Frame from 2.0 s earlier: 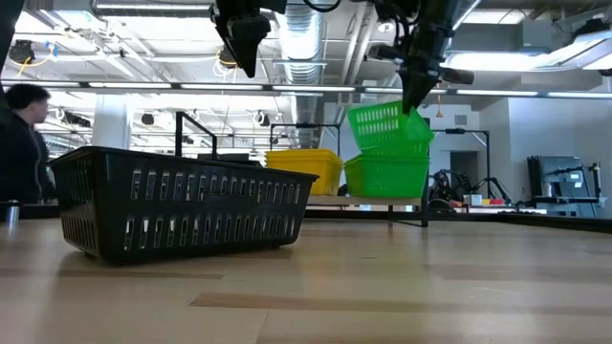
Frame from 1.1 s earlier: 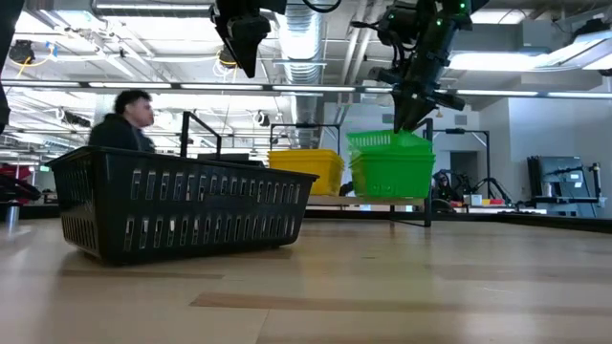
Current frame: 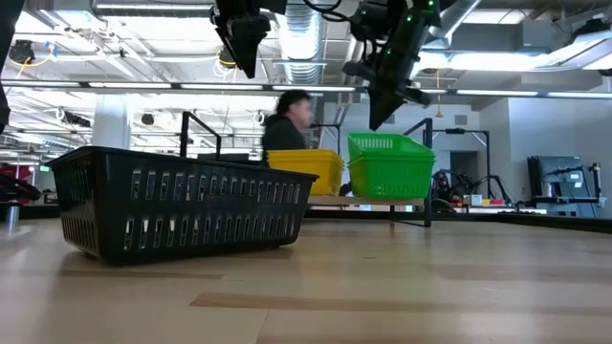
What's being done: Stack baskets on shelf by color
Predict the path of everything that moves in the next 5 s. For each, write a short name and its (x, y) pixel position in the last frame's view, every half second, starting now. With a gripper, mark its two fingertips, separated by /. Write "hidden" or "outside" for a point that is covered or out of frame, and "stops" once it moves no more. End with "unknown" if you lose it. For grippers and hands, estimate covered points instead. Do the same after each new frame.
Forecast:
green plastic basket: (390, 158) (391, 170) stops
robot's left gripper: (241, 69)/(249, 77) (241, 69)/(249, 77) (241, 69)/(249, 77) (240, 70)/(248, 78) (240, 70)/(247, 78) (241, 71)/(248, 78) (219, 59)/(225, 69) (173, 28)/(188, 32) (156, 35)/(172, 40) stops
robot's right gripper: (370, 135)/(371, 135) (373, 137)/(373, 137) (403, 108)/(403, 108) (408, 154)/(408, 154) (387, 168)/(387, 168) (366, 144)/(366, 144) (322, 127)/(322, 127) (302, 116)/(302, 116) (298, 149)/(298, 149) (308, 156)/(308, 156) (303, 140)/(303, 140)

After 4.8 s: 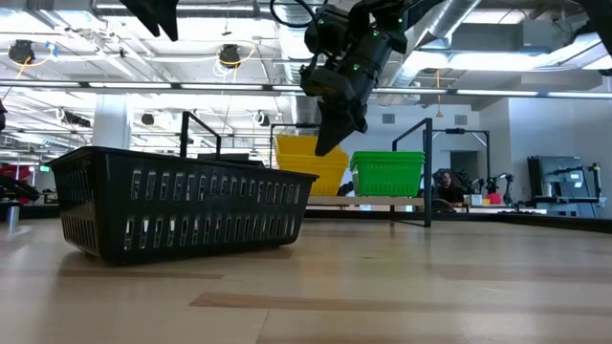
black plastic basket: (180, 204) (180, 204) (180, 204) (180, 204) (180, 204) (180, 204) (180, 204) (201, 206) (214, 206) stops
robot's left gripper: (158, 37)/(174, 42) (156, 39)/(173, 42) (137, 77)/(162, 79) (183, 85)/(207, 68) (154, 124)/(183, 107) (179, 159)/(214, 136) (186, 174)/(222, 158) (201, 182)/(238, 157) (190, 183)/(222, 159) (176, 185)/(201, 160) (153, 231)/(177, 219)
robot's right gripper: (314, 159)/(314, 159) (299, 104)/(299, 104) (371, 25)/(371, 25) outside outside stops

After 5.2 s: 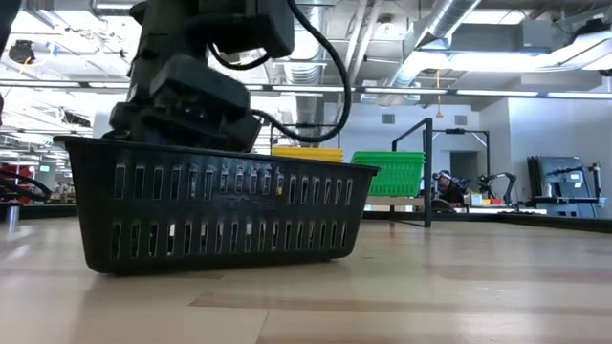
black plastic basket: (214, 206) (225, 138) (235, 69) (239, 59) (239, 88) (239, 117) (238, 132) (236, 142) (237, 145) (239, 149) (233, 173)
robot's left gripper: (128, 242)/(152, 237) (167, 239)/(168, 239) (218, 103)/(218, 103) (193, 57)/(193, 57) (235, 85)/(235, 85) (214, 123)/(214, 123) (215, 136)/(215, 136) (201, 152)/(201, 152) (210, 154)/(210, 154) (207, 154)/(207, 154) (203, 152)/(215, 153)
robot's right gripper: outside outside outside outside outside outside (430, 4)/(430, 4) stops

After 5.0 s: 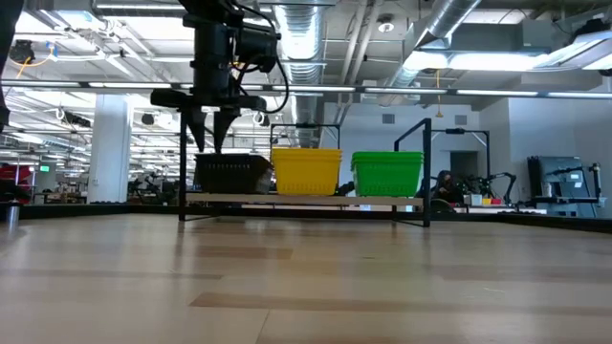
robot's left gripper: (203, 152)/(215, 153) (237, 116)/(252, 114) (223, 39)/(237, 34) (171, 44)/(185, 40) (4, 25)/(18, 16) outside outside outside outside outside outside
robot's right gripper: (428, 7)/(428, 7) (427, 7)/(427, 7) (427, 7)/(427, 7) (427, 7)/(427, 7) (427, 7)/(427, 7) (423, 11)/(424, 11) (411, 21)/(411, 21) (413, 1)/(413, 1) stops

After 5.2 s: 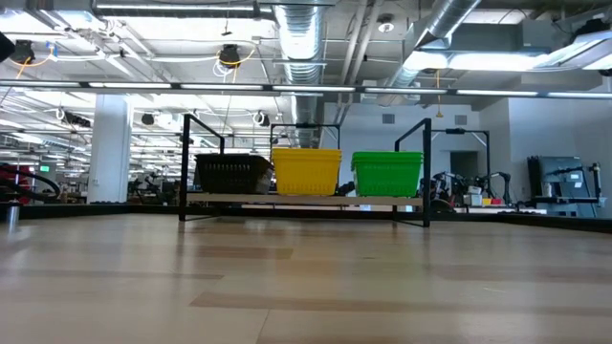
black plastic basket: hidden hidden hidden hidden (66, 166) (198, 81) (236, 83) (239, 114) (237, 132) (230, 137) (232, 134)
robot's left gripper: outside outside outside outside outside (207, 54)/(207, 54) (229, 87)/(229, 87) (225, 116)/(225, 116) (225, 135)/(225, 135) (220, 137)/(220, 137) (225, 135)/(225, 135)

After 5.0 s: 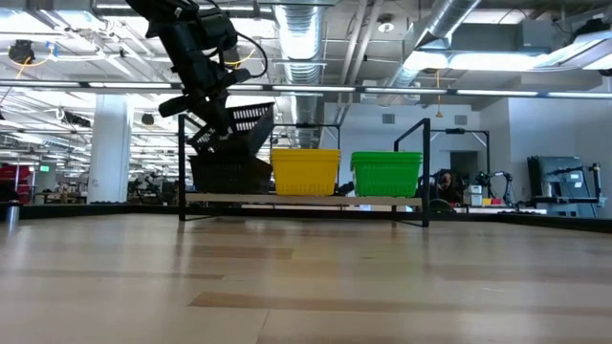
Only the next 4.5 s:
black plastic basket: (232, 134) (233, 134) (231, 136) (230, 162) (230, 170) stops
robot's left gripper: (225, 135)/(225, 135) (227, 134)/(227, 134) (220, 137)/(220, 137) (216, 138)/(223, 136) (255, 115)/(263, 108) (242, 59)/(247, 55) (156, 47)/(156, 47) (145, 53)/(145, 53) (178, 48)/(178, 48) (187, 55)/(187, 55)
robot's right gripper: (413, 1)/(413, 1) (413, 1)/(413, 1) (417, 3)/(417, 3) (417, 3)/(417, 3) (417, 3)/(417, 3) (401, 13)/(401, 13) (387, 2)/(387, 2) outside outside (395, 77)/(395, 77)

